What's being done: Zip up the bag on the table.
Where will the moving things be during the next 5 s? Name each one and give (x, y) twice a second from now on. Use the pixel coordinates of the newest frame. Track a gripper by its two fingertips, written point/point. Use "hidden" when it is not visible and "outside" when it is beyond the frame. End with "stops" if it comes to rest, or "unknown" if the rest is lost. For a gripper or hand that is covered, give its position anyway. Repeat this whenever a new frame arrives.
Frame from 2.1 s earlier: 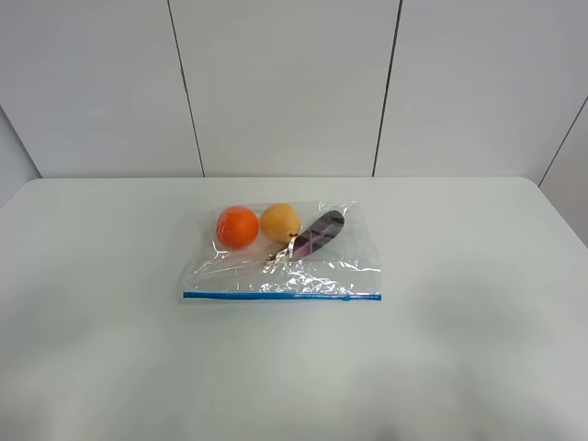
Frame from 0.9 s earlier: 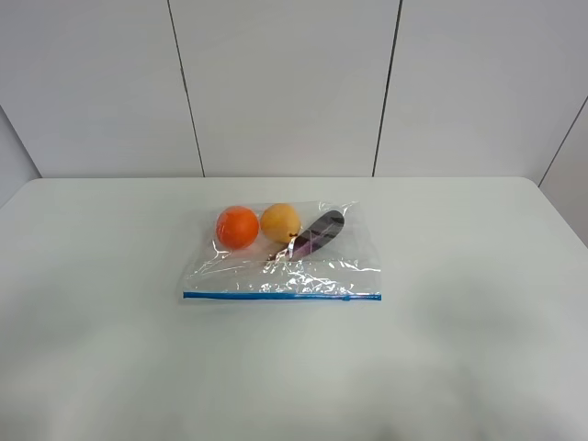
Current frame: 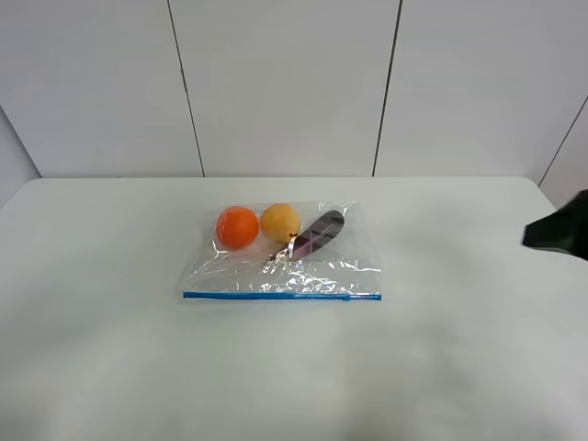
clear zip bag with blue zipper: (283, 253) (283, 253) (283, 253) (283, 253) (280, 251) (273, 243) (272, 242) (270, 236) (266, 225) (263, 227) (257, 229)
purple eggplant: (314, 235) (314, 235) (314, 235) (314, 235) (313, 236) (310, 235) (310, 236) (309, 236) (307, 236) (304, 237) (299, 238)
left gripper: outside outside outside outside outside outside outside outside (133, 121)/(167, 207) (250, 184)/(253, 259) (305, 239)/(293, 298)
right gripper: (523, 239)/(586, 276) (432, 242)/(476, 271) (404, 242)/(438, 270) (374, 243)/(399, 269) (331, 251)/(353, 270) (331, 254)/(342, 265) (333, 258)/(336, 263) (330, 248)/(333, 253) (325, 231)/(327, 236) (319, 236)/(321, 241) (312, 240)/(315, 244)

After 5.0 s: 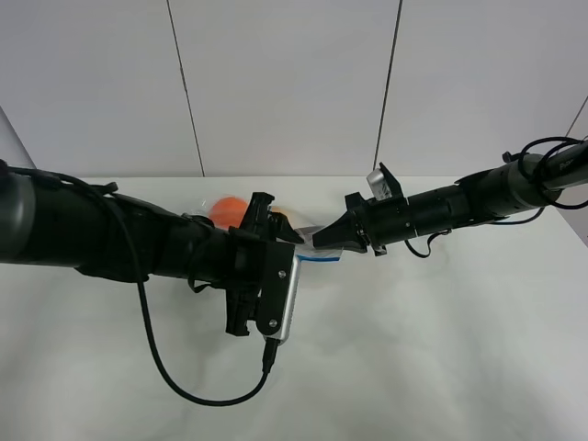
left gripper: (304, 241)/(292, 300) (314, 222)/(305, 284) (318, 222)/(312, 276) (316, 229)/(313, 269) (315, 239)/(313, 261) (313, 248)/(313, 253) (309, 245)/(309, 248) (298, 240)/(298, 244) (268, 230)/(268, 234) (223, 217)/(223, 221) (188, 212)/(188, 215)

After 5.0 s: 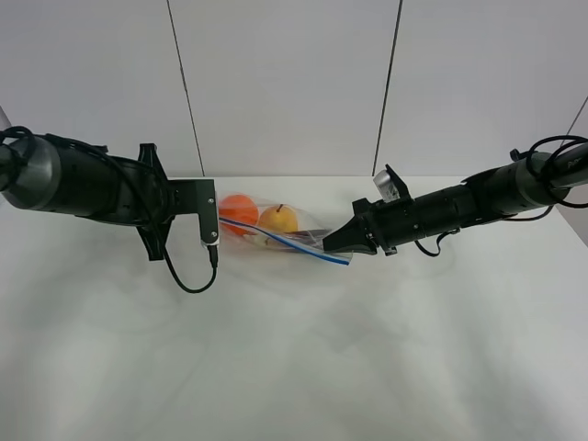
clear zip bag with blue zipper: (266, 229) (268, 232) (271, 235) (271, 237) stops
left gripper: (186, 211)/(186, 215) (177, 216)/(177, 219) (168, 220)/(168, 224) (178, 212)/(175, 219) (216, 177)/(212, 194) (250, 146)/(247, 174) (220, 148)/(214, 178) (173, 159)/(165, 187) (127, 170)/(116, 197) (74, 137)/(67, 159) (21, 104)/(19, 121)
right gripper: (322, 243)/(325, 248) (327, 246)/(330, 251) (332, 249)/(334, 254) stops

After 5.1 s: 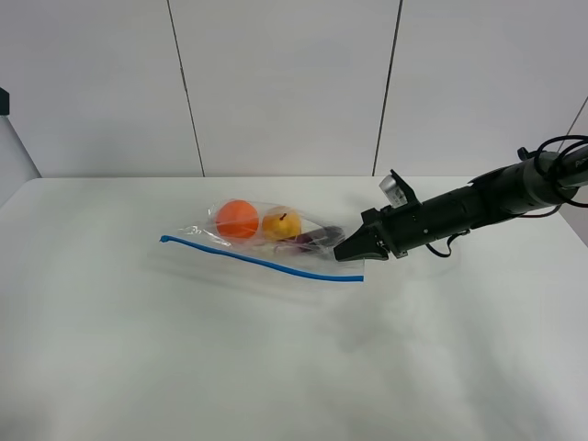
clear zip bag with blue zipper: (271, 241) (271, 241) (271, 241) (271, 241) (271, 241) (271, 241) (274, 239) (280, 237) stops
right gripper: (334, 253)/(336, 257) (334, 253)/(336, 257) (334, 253)/(336, 257) (334, 253)/(336, 257) (333, 252)/(336, 257) (330, 250)/(338, 257) (337, 244)/(358, 249) (378, 218)/(399, 211) (436, 158)/(456, 152) (482, 125)/(504, 117) (531, 83)/(556, 74)

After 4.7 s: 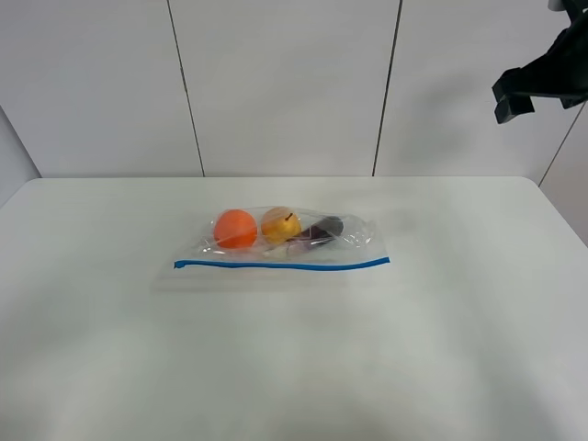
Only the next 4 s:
right gripper: (498, 118)/(522, 108) (554, 59)/(581, 50) outside outside outside outside outside outside outside

